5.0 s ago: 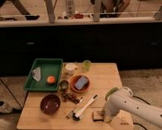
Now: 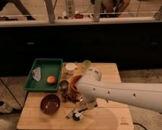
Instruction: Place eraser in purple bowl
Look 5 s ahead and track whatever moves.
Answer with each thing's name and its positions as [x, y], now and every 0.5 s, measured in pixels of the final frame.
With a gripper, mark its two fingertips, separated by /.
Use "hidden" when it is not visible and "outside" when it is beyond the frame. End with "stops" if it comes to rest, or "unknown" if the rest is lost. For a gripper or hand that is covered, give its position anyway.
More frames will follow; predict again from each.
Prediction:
wooden eraser with black felt: [87, 106] [83, 106] [80, 106] [76, 105] [72, 105] [69, 105] [65, 104] [61, 104] [58, 104] [54, 103] [51, 103]
robot's right gripper: [88, 103]/[88, 102] [84, 103]/[84, 102] [79, 104]/[78, 102] [72, 104]/[72, 102] [67, 103]/[67, 102] [63, 103]/[62, 102] [59, 102]/[58, 101] [56, 102]/[55, 101] [55, 101]/[54, 100] [54, 101]/[53, 100] [53, 100]/[53, 99]

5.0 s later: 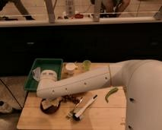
wooden eraser with black felt: [51, 103] [50, 102] [50, 102] [50, 102] [50, 101] [49, 101] [49, 100] [49, 100] [49, 99] stops
robot's right gripper: [53, 100]/[53, 99] [52, 100]/[51, 99] [51, 102]/[49, 97] [50, 102]/[48, 97] [49, 101]/[47, 98] [48, 101]/[47, 98] [48, 101]/[47, 98] [48, 101]/[47, 98] [49, 101]/[47, 97] [51, 103]/[47, 94] [52, 103]/[47, 94]

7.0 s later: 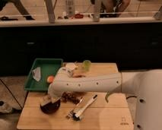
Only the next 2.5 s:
wooden eraser with black felt: [49, 100] [51, 103] stops

